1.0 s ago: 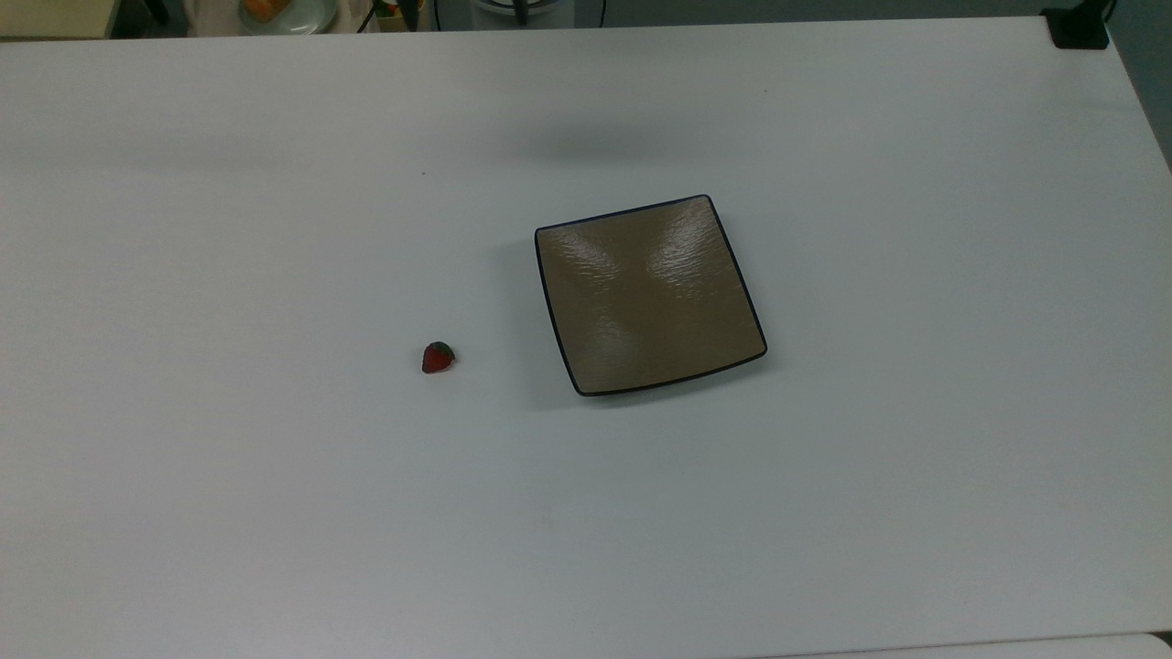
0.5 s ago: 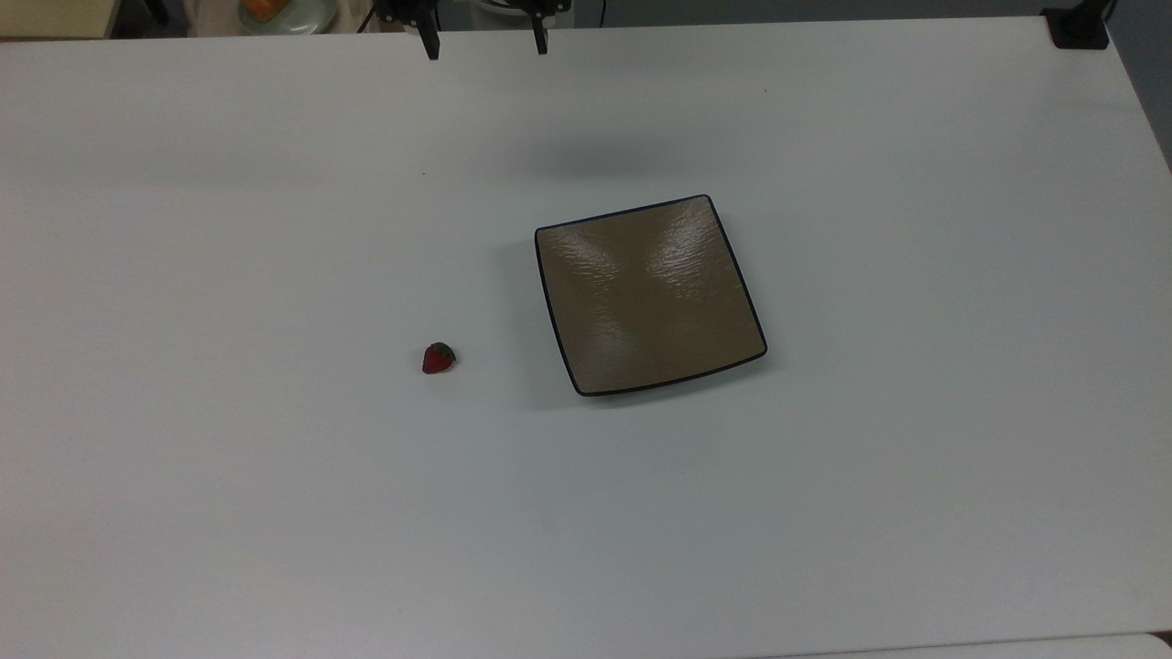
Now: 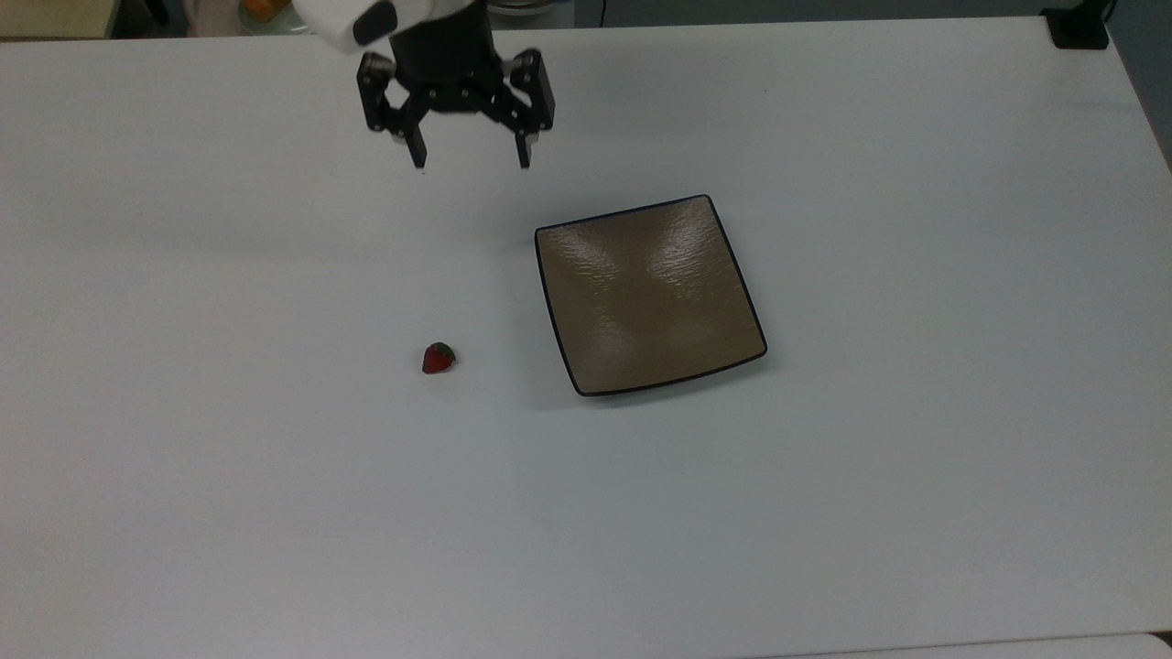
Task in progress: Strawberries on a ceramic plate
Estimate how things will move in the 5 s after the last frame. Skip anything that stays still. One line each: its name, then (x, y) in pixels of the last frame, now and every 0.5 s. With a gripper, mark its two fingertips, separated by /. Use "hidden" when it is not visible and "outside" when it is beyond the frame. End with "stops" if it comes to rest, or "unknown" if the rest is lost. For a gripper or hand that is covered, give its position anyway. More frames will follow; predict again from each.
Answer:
red strawberry: (438, 357) (438, 357) (438, 357) (438, 357) (437, 357) (429, 354) (423, 330) (449, 226) (536, 198) (599, 242) (635, 290)
black two-finger gripper: (419, 165)/(526, 167) (402, 236)/(502, 240) (395, 292)/(488, 299) (391, 336)/(478, 346) (398, 356)/(464, 363) (410, 365)/(447, 367) (409, 342)/(443, 344) (434, 242)/(471, 239) (523, 216)/(558, 208) (586, 259)/(619, 251) (622, 304)/(655, 297)

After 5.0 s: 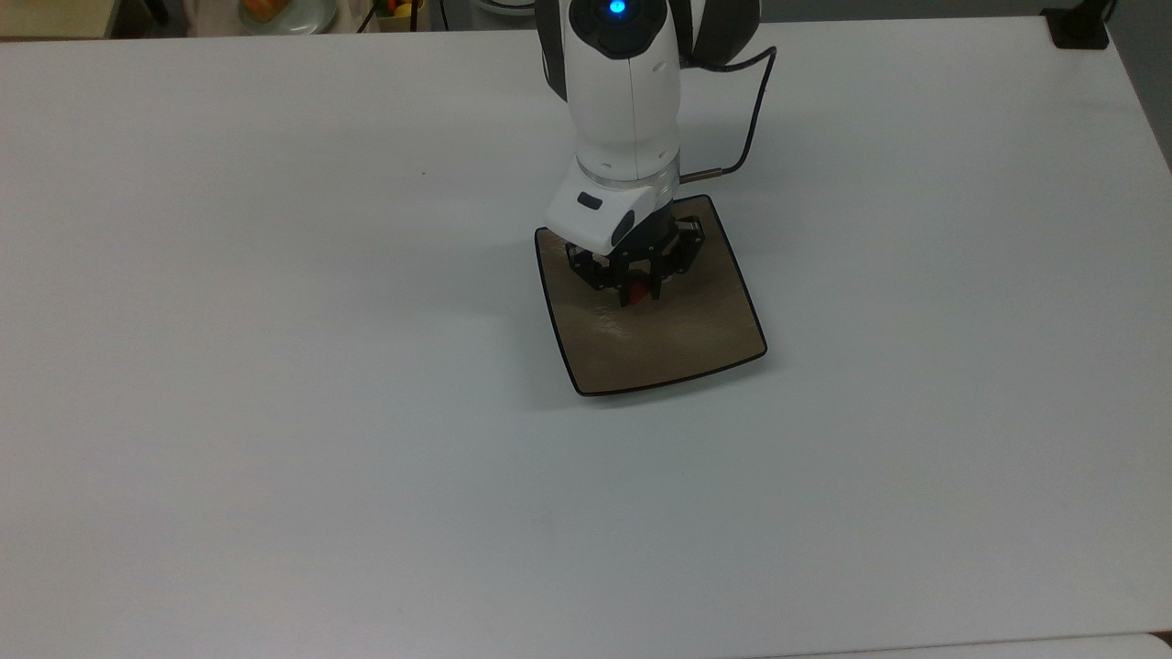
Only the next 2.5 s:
black two-finger gripper: (623, 306)/(656, 298) (624, 310)/(663, 302) (598, 289)/(687, 270) (551, 157)/(652, 141) outside outside

